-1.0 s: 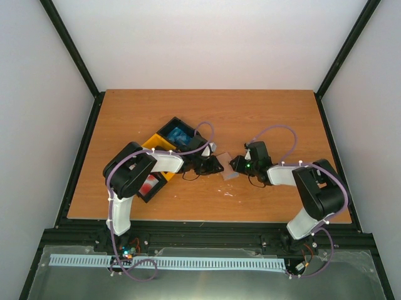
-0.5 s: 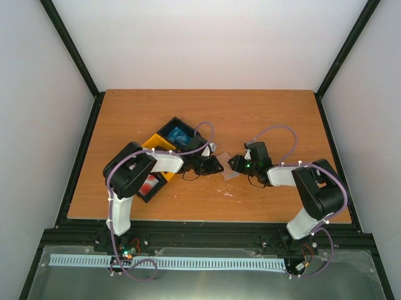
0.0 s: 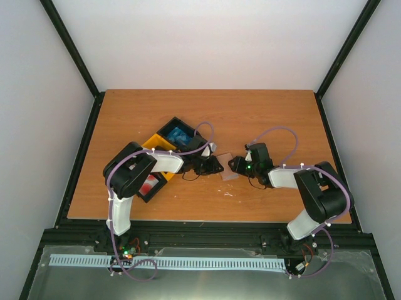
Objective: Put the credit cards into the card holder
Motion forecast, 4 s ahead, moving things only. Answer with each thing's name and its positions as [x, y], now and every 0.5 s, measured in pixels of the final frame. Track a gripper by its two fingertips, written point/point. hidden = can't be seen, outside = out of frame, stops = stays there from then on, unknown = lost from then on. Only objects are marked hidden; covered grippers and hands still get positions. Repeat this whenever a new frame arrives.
robot's left gripper: [219, 173]/[222, 172] [219, 173]/[222, 172] [219, 173]/[222, 172] [219, 173]/[222, 172] [219, 173]/[222, 172] [219, 173]/[222, 172] [218, 171]/[223, 170] [192, 167]/[206, 166] [153, 143]/[173, 142]
robot's right gripper: [228, 164]/[235, 166] [229, 164]/[235, 167] [229, 164]/[234, 167] [229, 162]/[234, 164] [228, 163]/[234, 166] [228, 164]/[234, 165] [228, 165]/[237, 167] [251, 152]/[267, 157] [286, 156]/[310, 164]

